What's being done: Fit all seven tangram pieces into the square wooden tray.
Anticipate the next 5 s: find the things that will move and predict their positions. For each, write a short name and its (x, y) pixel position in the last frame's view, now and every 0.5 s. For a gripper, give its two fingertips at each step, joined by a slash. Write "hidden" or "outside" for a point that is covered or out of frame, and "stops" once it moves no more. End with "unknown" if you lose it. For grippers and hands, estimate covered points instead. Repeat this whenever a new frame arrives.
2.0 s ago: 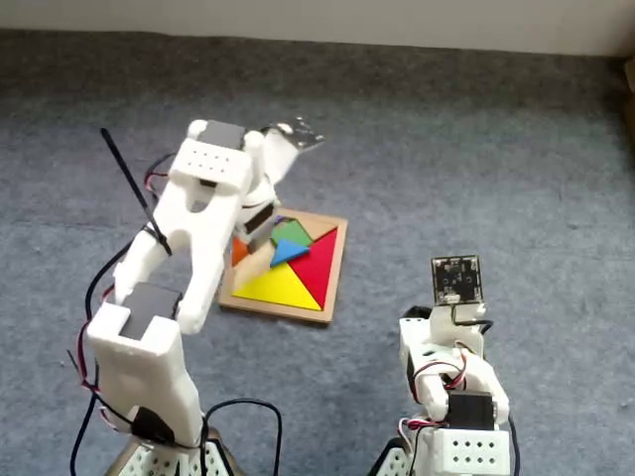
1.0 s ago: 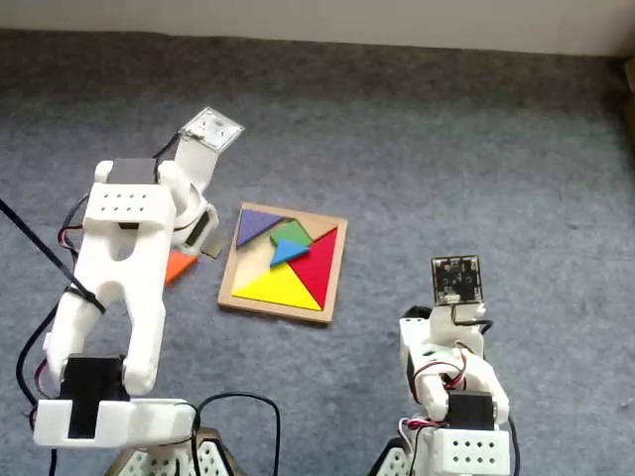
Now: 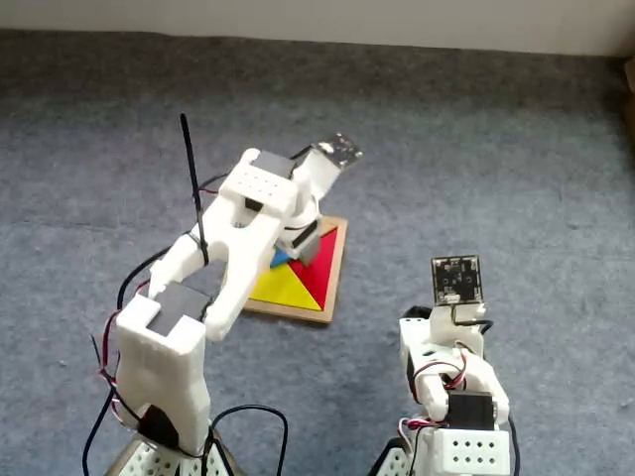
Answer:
blue triangle piece: (287, 252) (284, 253) (282, 254) (271, 258) (257, 263) (259, 262) (262, 261) stops
left gripper: (306, 265)/(274, 244) (300, 269)/(274, 249) (300, 274)/(275, 254) (292, 273)/(266, 253) (281, 269)/(253, 250) (266, 266)/(248, 246) (250, 277)/(244, 251) (250, 281)/(247, 253) (255, 278)/(253, 253) (261, 274)/(257, 250) (265, 270)/(259, 247)

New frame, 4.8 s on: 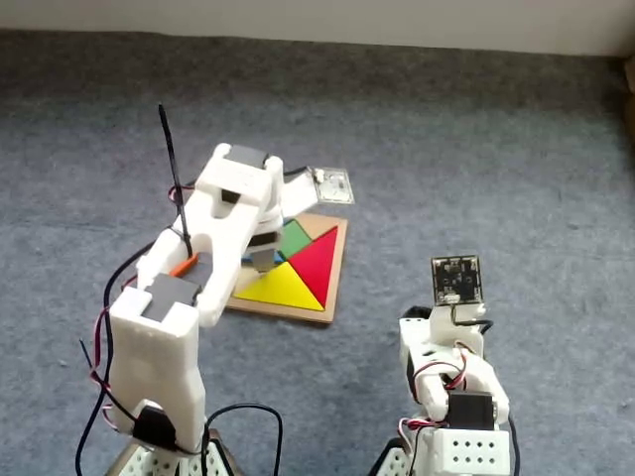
blue triangle piece: (263, 257) (263, 257) (263, 257) (263, 255) (263, 248) (264, 240) hidden hidden (264, 239) stops
green square piece: (291, 239) (291, 239) (291, 239) (291, 238) (291, 231) (292, 224) stops
purple triangle piece: (264, 227) hidden (264, 227) (264, 225) (264, 217) (265, 208) stops
yellow triangle piece: (281, 289) (281, 289) (281, 289) (280, 287) (278, 279) (275, 270) stops
red triangle piece: (316, 265) (316, 265) (316, 265) (316, 264) (315, 258) (313, 252) stops
square wooden tray: (285, 262) (285, 262) (285, 262) (285, 260) (284, 254) (283, 247) stops
left gripper: (264, 272)/(258, 248) (266, 267)/(260, 245) (256, 232)/(243, 212) (263, 263)/(249, 238) (246, 230)/(231, 209) (230, 196)/(213, 180) (245, 222)/(227, 203) (268, 263)/(248, 239) (251, 230)/(226, 211) (200, 257)/(168, 236) (200, 277)/(168, 254)

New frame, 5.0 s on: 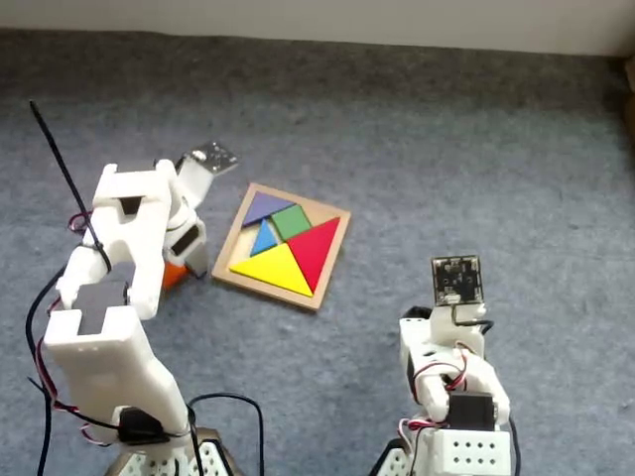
orange parallelogram piece: (176, 268) (180, 262) (180, 254) (173, 248) (199, 237) (239, 240) (243, 247) (240, 246) (232, 241) stops
left gripper: (200, 277)/(168, 254) (195, 276)/(168, 253) (196, 282)/(167, 250) (186, 267)/(164, 243) (211, 247)/(192, 233) (256, 241)/(234, 231) (267, 249)/(237, 235) (259, 238)/(228, 228) (242, 229)/(211, 220) (248, 231)/(218, 221) (244, 229)/(218, 220)

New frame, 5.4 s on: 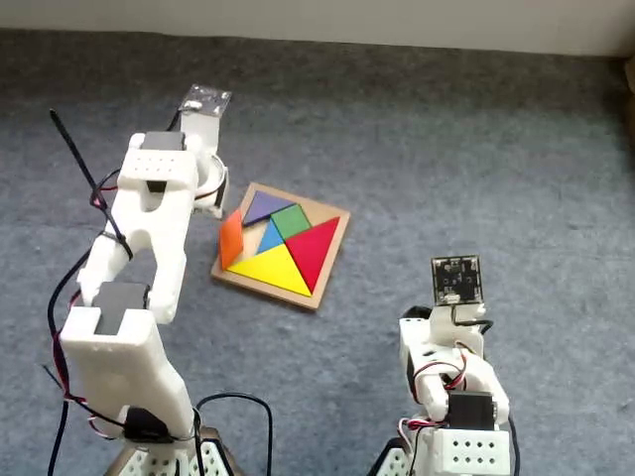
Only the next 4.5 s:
orange parallelogram piece: (231, 239) (238, 242) (247, 243) stops
left gripper: (219, 218)/(201, 212) (229, 231)/(215, 225) (236, 233)/(223, 228) (232, 241)/(220, 236) (224, 250)/(212, 246) (221, 264)/(209, 260) (216, 280)/(204, 276) (209, 297)/(197, 294) (207, 314)/(195, 310) (205, 331)/(193, 327)

